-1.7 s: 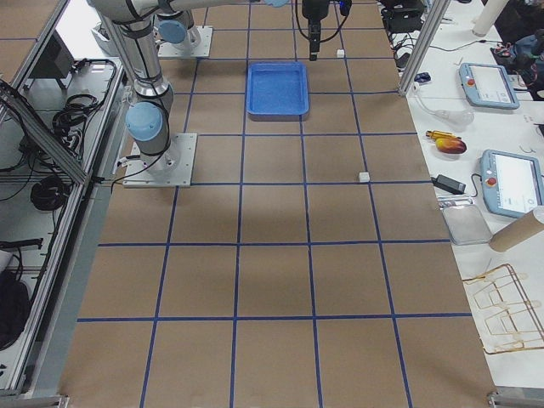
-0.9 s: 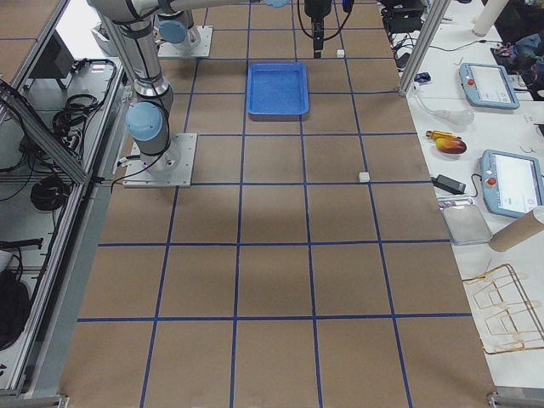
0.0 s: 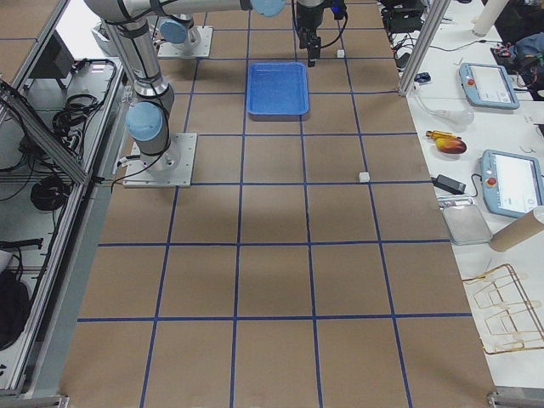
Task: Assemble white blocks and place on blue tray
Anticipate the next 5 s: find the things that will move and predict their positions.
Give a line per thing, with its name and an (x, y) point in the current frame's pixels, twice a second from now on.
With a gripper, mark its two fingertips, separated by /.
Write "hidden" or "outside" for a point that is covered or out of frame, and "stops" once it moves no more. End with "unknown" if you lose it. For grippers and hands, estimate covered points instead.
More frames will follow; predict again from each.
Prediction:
small white block: (341, 54) hidden hidden hidden hidden (335, 51) (318, 61) (297, 74) (280, 83) hidden hidden
robot's left gripper: (335, 10)/(337, 21) (342, 32)/(343, 42) (340, 42)/(341, 52) (340, 48)/(341, 57) (340, 52)/(341, 57) (338, 51)/(338, 55) (311, 53)/(311, 57) (293, 71)/(294, 75) (280, 85)/(281, 89) (278, 88)/(279, 93) (278, 83)/(280, 94)
robot's right gripper: (304, 50)/(311, 67) (303, 68)/(316, 85) (300, 84)/(319, 101) (301, 104)/(325, 119) (310, 129)/(337, 140) (334, 161)/(360, 169) (354, 174)/(378, 180) (355, 178)/(379, 179) (356, 180)/(379, 181) (355, 178)/(377, 179) (356, 177)/(376, 176)

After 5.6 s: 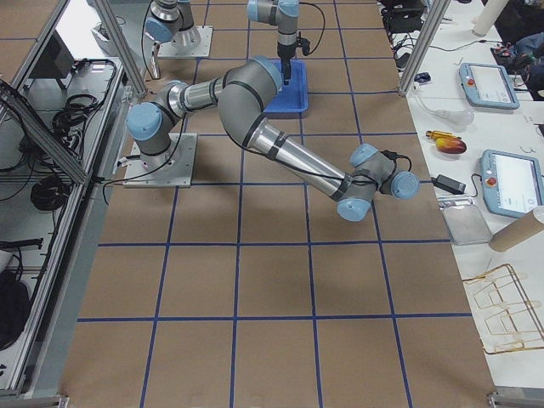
robot's left gripper: (284, 73)/(286, 84) (283, 75)/(283, 79) (282, 78)/(282, 78) (282, 80)/(282, 80) (281, 82)/(281, 82) stops
robot's right gripper: (357, 175)/(374, 175) (358, 173)/(375, 174) (357, 174)/(373, 175) (361, 174)/(369, 175) (358, 156)/(367, 156) (337, 120)/(345, 120) (313, 102)/(320, 102) (291, 102)/(299, 102) (281, 92)/(288, 92) (278, 92)/(285, 92) (275, 90)/(283, 90)

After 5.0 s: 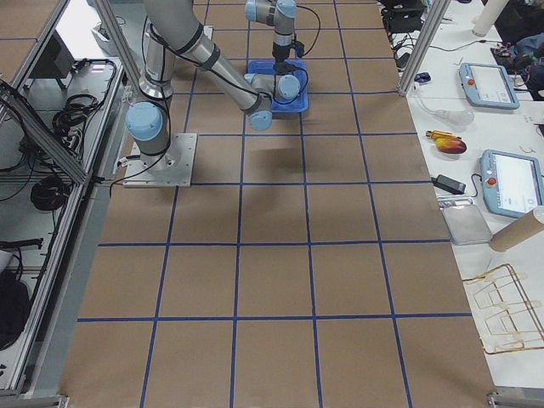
robot's right gripper: (275, 90)/(283, 90) (276, 89)/(284, 90) (276, 87)/(283, 88) (276, 87)/(283, 88) (276, 87)/(283, 88) (272, 88)/(287, 90) (272, 87)/(291, 89) (276, 84)/(296, 88) (274, 77)/(295, 84) (285, 54)/(305, 66) (293, 44)/(307, 61)

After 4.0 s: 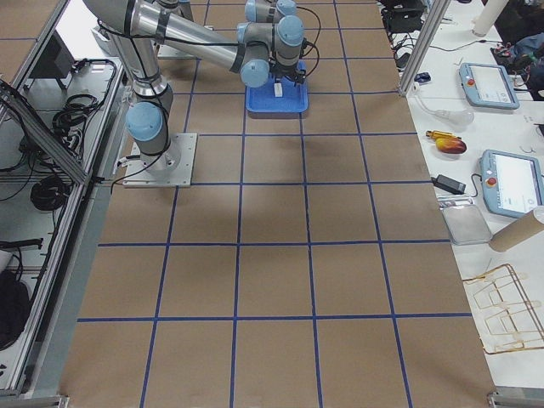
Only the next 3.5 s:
robot's left gripper: (277, 84)/(277, 84) (276, 84)/(276, 84) (286, 76)/(286, 76) (302, 38)/(302, 39) outside outside outside outside
robot's right gripper: (275, 76)/(295, 84) (285, 52)/(305, 65) (293, 44)/(307, 61) (295, 44)/(301, 61) (299, 46)/(300, 63) (302, 47)/(303, 63) stops

